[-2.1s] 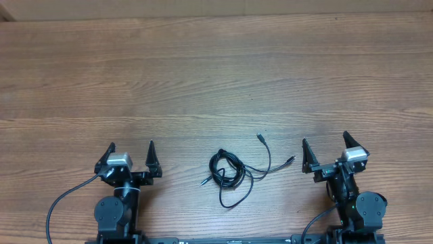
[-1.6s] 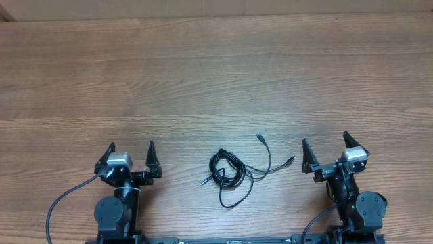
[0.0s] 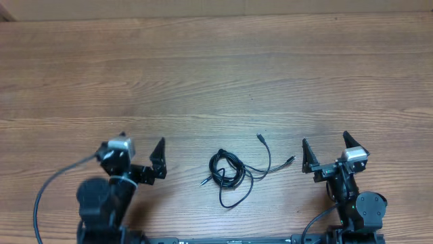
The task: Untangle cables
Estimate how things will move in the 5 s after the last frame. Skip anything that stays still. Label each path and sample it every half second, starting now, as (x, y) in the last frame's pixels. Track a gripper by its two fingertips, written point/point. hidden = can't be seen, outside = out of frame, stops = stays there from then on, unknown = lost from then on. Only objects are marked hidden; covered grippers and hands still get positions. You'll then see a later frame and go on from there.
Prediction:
tangled black cable bundle: (233, 171) (233, 171) (233, 171) (233, 171) (233, 171) (233, 171) (230, 160) (218, 142) (217, 139) (220, 137) (223, 138)
robot's left gripper: (127, 134)/(163, 139) (154, 136)/(185, 142) (185, 142)/(212, 152) (192, 150)/(219, 153) (200, 159)/(227, 161) (207, 165)/(221, 163) (208, 155)/(208, 155) (196, 139)/(196, 139) (196, 146)/(197, 145) (188, 135)/(217, 131) (199, 148)/(208, 147)

